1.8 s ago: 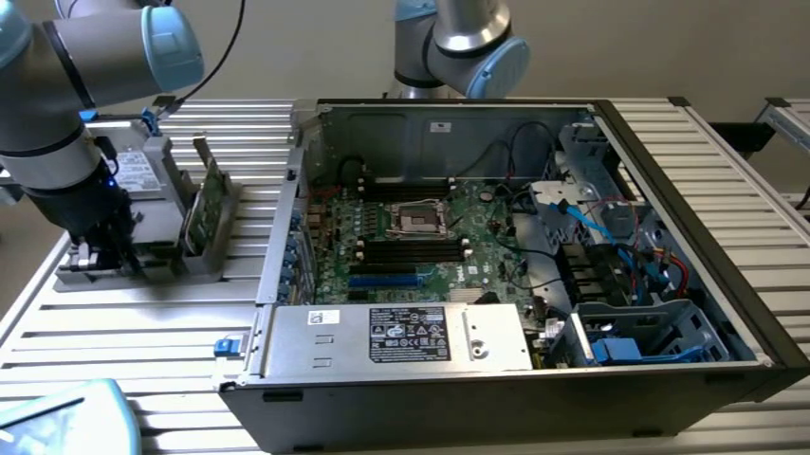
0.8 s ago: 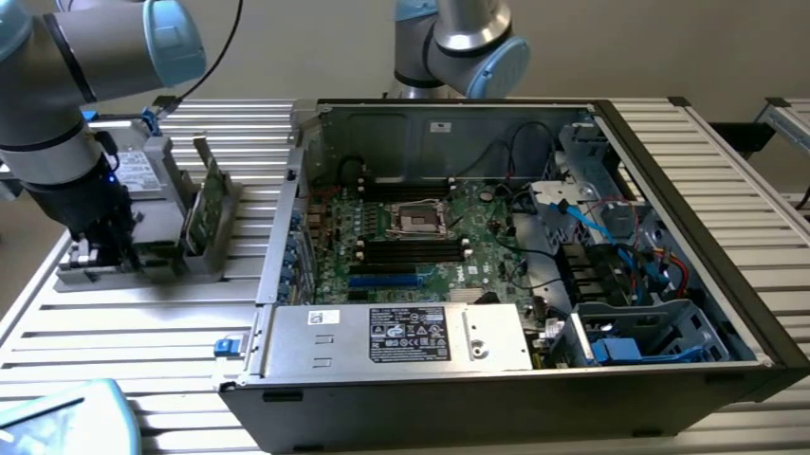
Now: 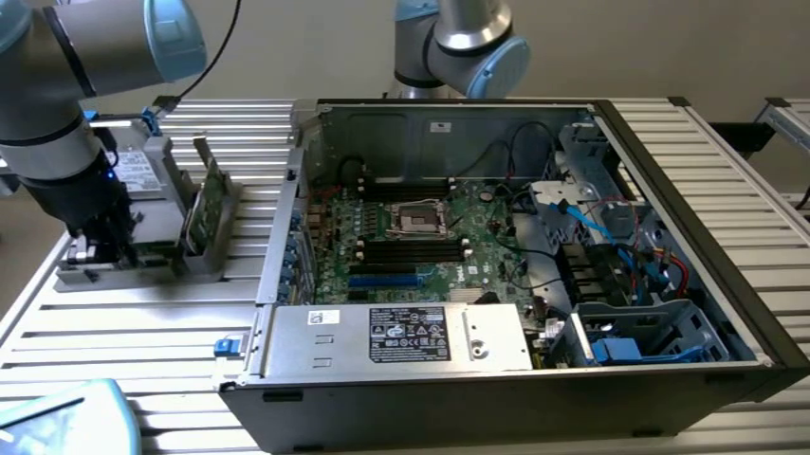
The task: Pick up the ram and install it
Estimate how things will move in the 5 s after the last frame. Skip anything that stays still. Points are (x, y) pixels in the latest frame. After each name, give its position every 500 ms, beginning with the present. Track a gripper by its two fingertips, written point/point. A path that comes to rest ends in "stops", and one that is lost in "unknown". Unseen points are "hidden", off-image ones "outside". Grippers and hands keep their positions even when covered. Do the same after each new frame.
green RAM stick: (113, 262) (110, 258) (107, 255) (103, 251) (94, 240) (92, 228) (93, 218) (96, 209) (109, 200) (121, 191) (131, 184)
gripper: (125, 261)/(124, 263) (123, 259)/(122, 261) (120, 256)/(119, 258) (114, 248)/(113, 251) (108, 237)/(107, 240) (107, 225)/(106, 227) (107, 213)/(106, 216) (114, 205)/(114, 207) (130, 199)/(130, 202) (143, 188)/(143, 190) (154, 180)/(153, 182)

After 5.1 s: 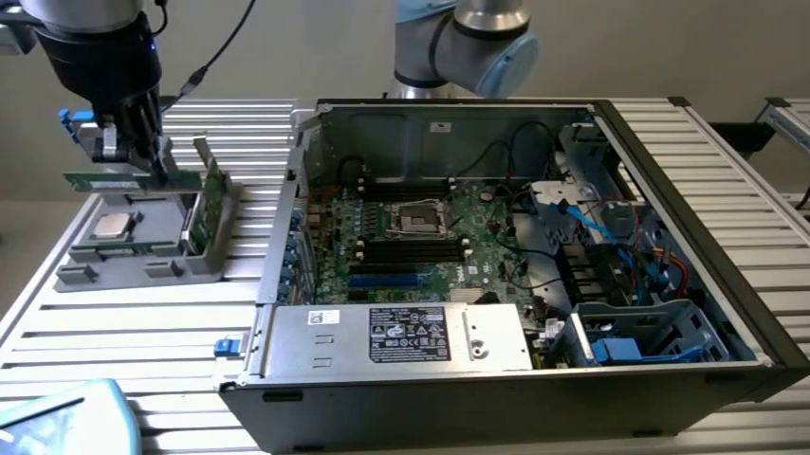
green RAM stick: (133, 182) (146, 170) (161, 159) (177, 148) (198, 142) (220, 135) (241, 129) (266, 126) (293, 125) (317, 124) (342, 125)
gripper: (156, 179)/(155, 181) (170, 167)/(169, 170) (185, 154)/(184, 157) (202, 143)/(201, 145) (221, 133)/(220, 136) (243, 127)/(242, 129) (266, 125)/(266, 127) (293, 124)/(293, 126) (318, 123)/(318, 125) (341, 123)/(342, 125) (365, 123)/(365, 125)

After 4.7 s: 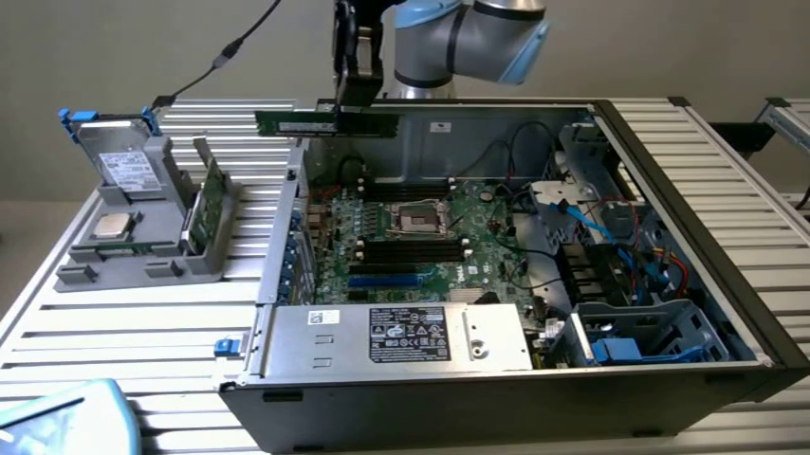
green RAM stick: (327, 124) (352, 125) (376, 128) (398, 134) (411, 140) (417, 146) (420, 152) (420, 157) (420, 162) (420, 167) (421, 172)
gripper: (351, 123)/(351, 125) (375, 123)/(375, 125) (399, 126)/(399, 129) (420, 133)/(421, 135) (430, 140)/(430, 142) (436, 145)/(436, 147) (437, 150)/(438, 152) (436, 156)/(437, 158) (436, 161)/(437, 164) (436, 167)/(436, 170) (436, 172)/(437, 175)

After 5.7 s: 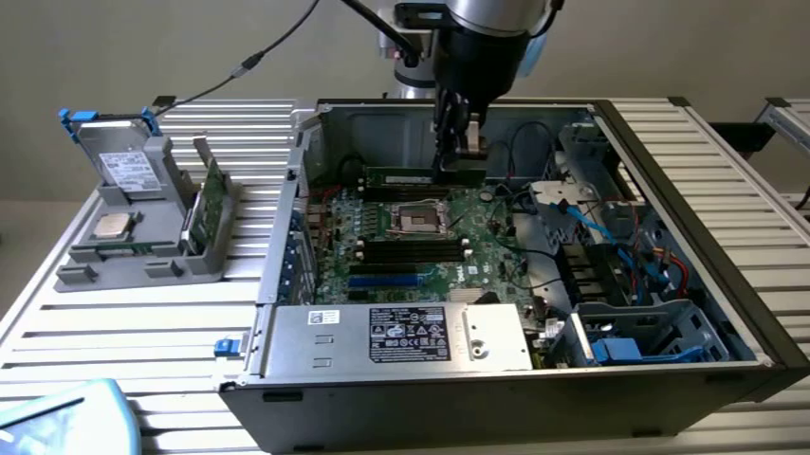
green RAM stick: (423, 178) (423, 183) (422, 187) (421, 192) (420, 196) (419, 200) (419, 204) (418, 209) (417, 214) (416, 219) (415, 224)
gripper: (441, 177)/(442, 179) (439, 182)/(439, 184) (437, 186)/(437, 188) (436, 190)/(436, 192) (436, 194)/(436, 197) (435, 199)/(435, 201) (435, 204)/(435, 206) (434, 209)/(435, 211) (431, 214)/(432, 216) (430, 218)/(430, 220) (429, 222)/(430, 224)

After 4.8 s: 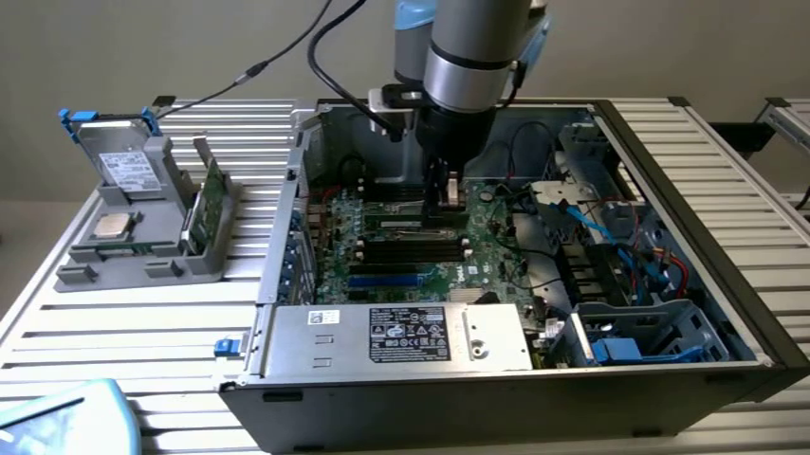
green RAM stick: (415, 222) (414, 227) (413, 231) (412, 235) (411, 239) stops
gripper: (430, 221)/(430, 223) (429, 225)/(429, 227) (428, 229)/(428, 231) (427, 233)/(428, 235) (427, 237)/(427, 239) stops

